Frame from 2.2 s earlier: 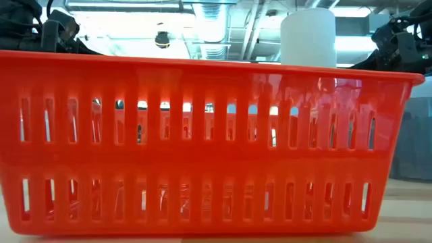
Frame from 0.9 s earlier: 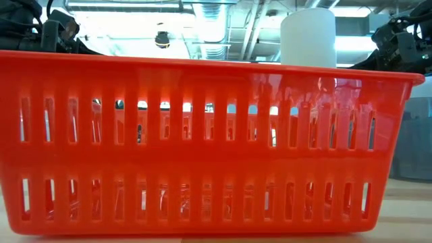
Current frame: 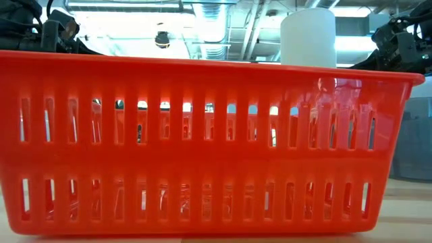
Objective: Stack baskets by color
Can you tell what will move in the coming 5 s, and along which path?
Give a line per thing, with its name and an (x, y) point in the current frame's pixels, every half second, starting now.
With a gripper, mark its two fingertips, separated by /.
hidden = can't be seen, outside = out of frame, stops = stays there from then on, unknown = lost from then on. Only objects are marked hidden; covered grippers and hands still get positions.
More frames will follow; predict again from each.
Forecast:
gray translucent bin: (398, 140) (398, 140) (398, 140) (398, 140) (398, 140) (398, 140) (398, 140) (394, 131) (375, 76) (369, 71) (363, 73)
robot's left gripper: (119, 65)/(119, 65) (119, 65)/(119, 65) (120, 64)/(120, 64) (126, 45)/(126, 45) (136, 40)/(136, 34) (136, 43)/(136, 37) (136, 43)/(135, 36) (136, 45)/(135, 37) stops
robot's right gripper: (334, 77)/(333, 78) (334, 76)/(333, 77) (332, 60)/(332, 62) (331, 53)/(331, 60) (369, 81)/(381, 86) (430, 117)/outside outside (431, 127)/outside (372, 79)/(372, 79) (339, 44)/(339, 44) (328, 55)/(328, 55)

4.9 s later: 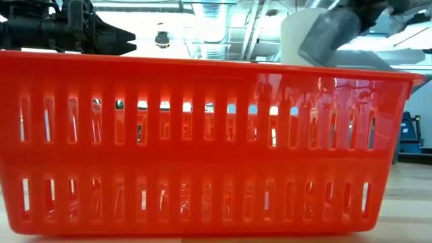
gray translucent bin: (365, 68) (358, 95) (356, 119) (359, 127) (370, 128) (382, 129) (383, 130) (383, 130) (383, 131) (383, 138) (383, 138)
robot's left gripper: (136, 47)/(135, 38) (136, 47)/(135, 38) (136, 49)/(135, 41) (136, 54)/(135, 46) (136, 55)/(135, 47) (136, 55)/(135, 46) (136, 54)/(135, 46) (136, 55)/(135, 46) (136, 55)/(135, 46) (136, 55)/(135, 47) (131, 68)/(129, 61)
robot's right gripper: (332, 48)/(332, 48) (323, 76)/(323, 76) (321, 82)/(321, 82) (324, 91)/(324, 91) (337, 98)/(337, 98) (340, 99)/(340, 99) (344, 99)/(340, 99) (344, 99)/(344, 99) (345, 98)/(342, 98) (344, 93)/(336, 95) (341, 65)/(334, 72)

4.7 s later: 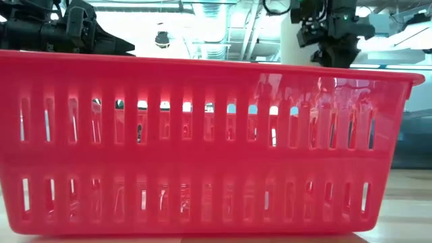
clear plastic bin: hidden hidden hidden hidden hidden hidden (105, 59) (134, 42) (163, 25) (182, 15) (204, 11)
robot's left gripper: (136, 58)/(134, 49) (123, 78)/(120, 72) (103, 78)/(83, 63) (62, 113)/(37, 102) (50, 138)/(21, 135) (45, 134)/(44, 134) (87, 40)/(87, 40) outside outside outside outside
robot's right gripper: (337, 83)/(330, 86) (337, 50)/(329, 59) (335, 31)/(323, 42) (338, 30)/(326, 39) (338, 30)/(326, 39) (338, 30)/(326, 39) (338, 30)/(326, 39) (284, 2)/(271, 6) outside outside outside

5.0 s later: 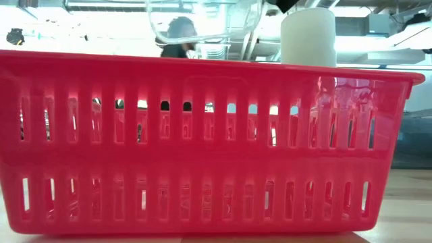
clear plastic bin: (204, 11) (207, 11) (200, 27) (193, 44) (189, 54) hidden hidden hidden hidden hidden hidden
robot's left gripper: outside outside outside outside (143, 16)/(146, 12) (142, 23)/(144, 20) (142, 22)/(145, 20) stops
robot's right gripper: outside outside outside (201, 24)/(201, 24) (182, 76)/(182, 76) (199, 108)/(199, 108) (207, 114)/(207, 114) (210, 115)/(210, 115) stops

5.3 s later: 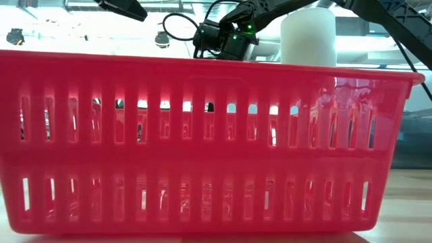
red plastic basket: hidden hidden hidden hidden hidden hidden hidden (172, 94) (196, 89) (199, 111) hidden
robot's left gripper: (144, 20)/(146, 17) (144, 30)/(140, 24) (136, 83)/(132, 85) (117, 116)/(113, 124) (105, 140)/(96, 148) (100, 147)/(99, 148) (123, 124)/(123, 124) (144, 97)/(144, 97) (171, 99)/(171, 99) (180, 112)/(180, 112) (187, 108)/(174, 114)
robot's right gripper: (209, 116)/(211, 114) (235, 92)/(233, 93) (289, 61)/(282, 73) (320, 59)/(306, 74) (313, 71)/(298, 82) (311, 72)/(297, 82) (309, 70)/(294, 81) (305, 69)/(291, 79) (327, 75)/(315, 88) (333, 73)/(319, 86) (326, 77)/(314, 88)

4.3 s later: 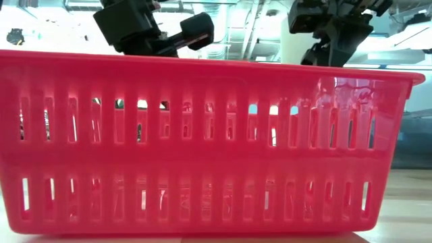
gray translucent bin: hidden hidden hidden hidden hidden hidden hidden hidden (81, 39) (154, 26) (168, 20)
robot's left gripper: (174, 113)/(174, 113) (181, 111)/(175, 113) (195, 83)/(174, 95) (110, 40)/(81, 22) outside outside outside outside (110, 72)/(110, 72) (145, 25)/(145, 25) (154, 10)/(154, 10)
robot's right gripper: (332, 73)/(319, 86) (330, 75)/(316, 87) (326, 77)/(313, 88) (326, 76)/(313, 88) (330, 72)/(317, 85) (315, 65)/(304, 80) (316, 66)/(304, 80) (316, 66)/(304, 80) (293, 70)/(287, 78) (227, 14)/(230, 24) (208, 4)/(217, 13)

